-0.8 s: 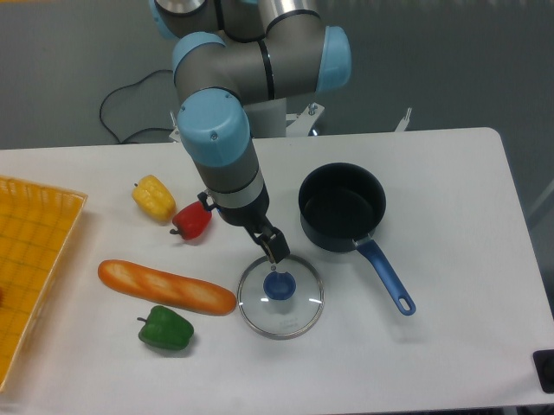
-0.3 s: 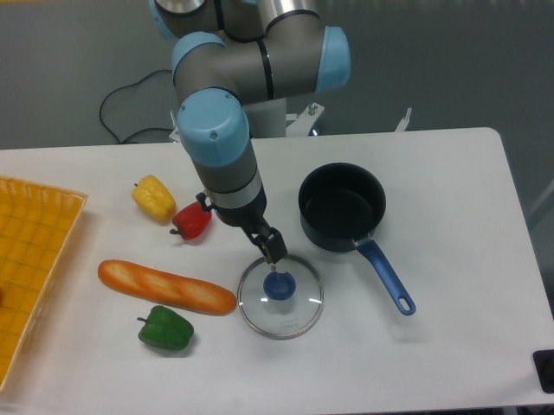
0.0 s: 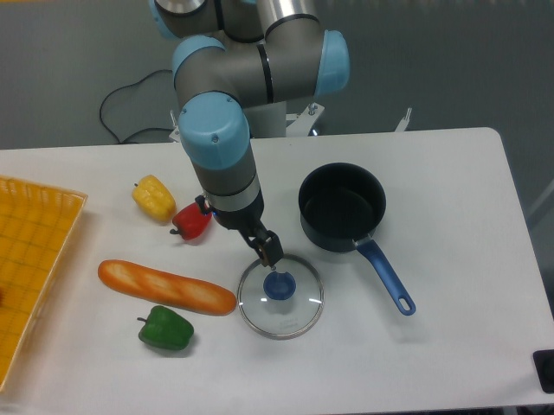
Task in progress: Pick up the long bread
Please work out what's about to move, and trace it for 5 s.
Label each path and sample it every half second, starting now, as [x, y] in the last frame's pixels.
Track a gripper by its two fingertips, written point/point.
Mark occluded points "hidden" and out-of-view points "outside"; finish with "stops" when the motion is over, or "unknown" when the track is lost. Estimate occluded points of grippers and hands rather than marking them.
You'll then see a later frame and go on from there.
gripper: [267, 260]/[234, 226] [262, 267]/[224, 239] [253, 269]/[213, 244] [248, 274]/[208, 250] [249, 278]/[212, 251] [235, 284]/[203, 253] [217, 301]/[198, 261] [211, 309]/[196, 267] [206, 313]/[193, 272] [208, 319]/[198, 277] [210, 319]/[202, 277]

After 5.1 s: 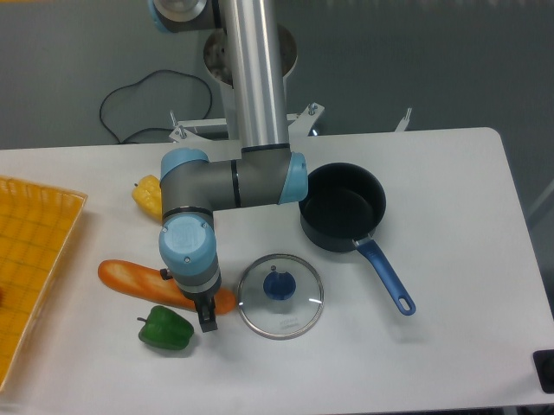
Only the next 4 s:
long bread loaf: [167, 287] [167, 287] [167, 287] [167, 287] [169, 283] [172, 280] [176, 273] [183, 254] [189, 237]
gripper: [210, 319]/[202, 277] [211, 319]/[203, 278] [211, 319]/[204, 278] [212, 317]/[205, 281] [211, 313]/[207, 286] [211, 304]/[209, 294] [209, 293]/[207, 284] [220, 255]/[216, 245] [233, 239]/[229, 230]

